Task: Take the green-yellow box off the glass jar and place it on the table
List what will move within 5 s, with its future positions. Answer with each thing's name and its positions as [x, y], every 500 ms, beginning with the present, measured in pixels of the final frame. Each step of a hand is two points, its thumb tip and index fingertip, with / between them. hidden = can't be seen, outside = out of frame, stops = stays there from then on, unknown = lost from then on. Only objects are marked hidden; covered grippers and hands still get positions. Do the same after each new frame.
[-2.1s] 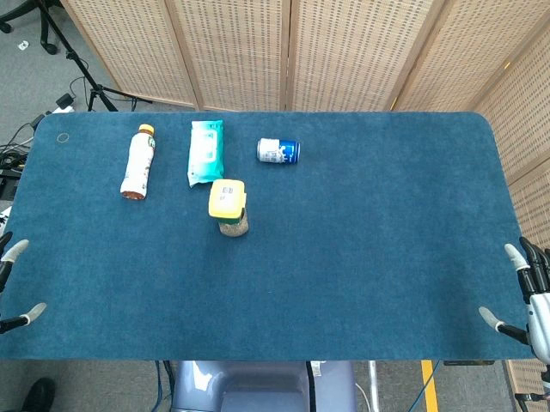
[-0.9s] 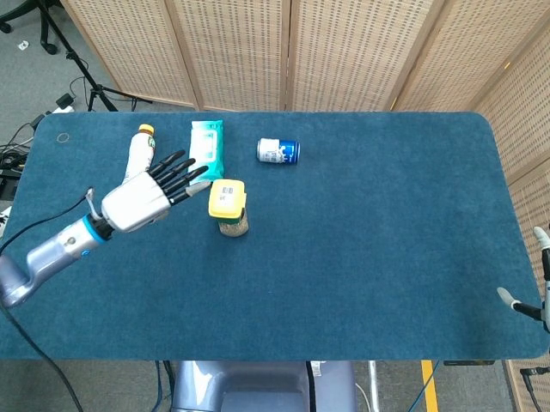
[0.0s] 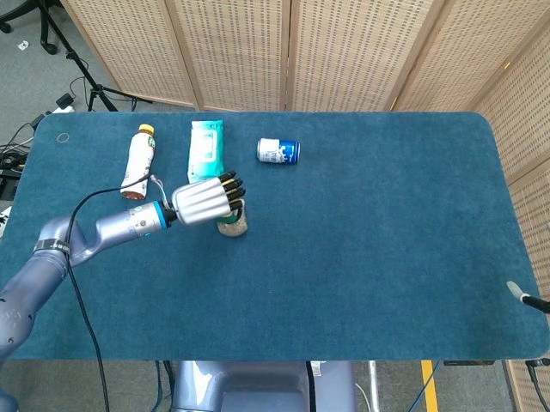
green box with yellow lid: [226, 203] [219, 197] [166, 210] [101, 237] [84, 250] [84, 252] [84, 250] [84, 250] [84, 250] [85, 249] [95, 244]
left robot hand: [218, 218]/[243, 203] [217, 212]/[237, 200] [163, 223]/[184, 214] [95, 252]/[114, 229] [77, 267]/[92, 238] [82, 269]/[94, 233] [95, 267]/[106, 213] [89, 274]/[98, 217] [83, 272]/[90, 228] [90, 268]/[97, 234] [104, 259]/[105, 228]
right robot hand: [508, 282]/[548, 224] [504, 285]/[543, 225] [493, 289]/[528, 228] [487, 295]/[518, 233] [485, 297]/[515, 234] [485, 297]/[516, 234] [485, 298]/[516, 235] [482, 302]/[512, 239] [480, 302]/[510, 239] [479, 301]/[508, 238] [476, 301]/[504, 238]

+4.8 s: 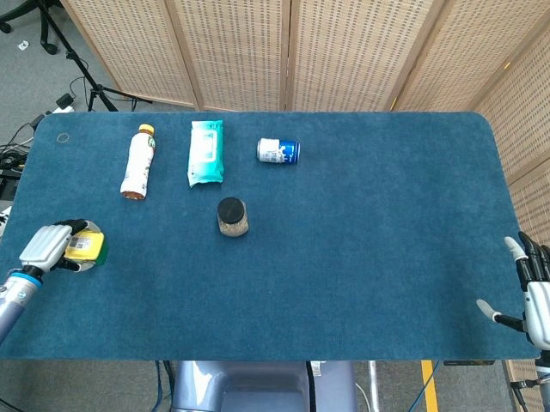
green box with yellow lid: [86, 248] [108, 238] [129, 239] [133, 246] [124, 247] [124, 249] [124, 249] [123, 249] [129, 248] [142, 250] [146, 253]
left robot hand: [94, 264]/[101, 233] [119, 253]/[112, 222] [141, 252]/[127, 222] [139, 263]/[126, 221] [128, 267]/[124, 212] [134, 270]/[141, 215] [136, 268]/[146, 223] [134, 265]/[140, 233] [137, 264]/[141, 236] [148, 265]/[149, 236] [147, 268]/[146, 228]
right robot hand: [478, 300]/[506, 238] [474, 302]/[501, 239] [475, 302]/[502, 239] [479, 301]/[509, 238] [482, 301]/[513, 239] stops

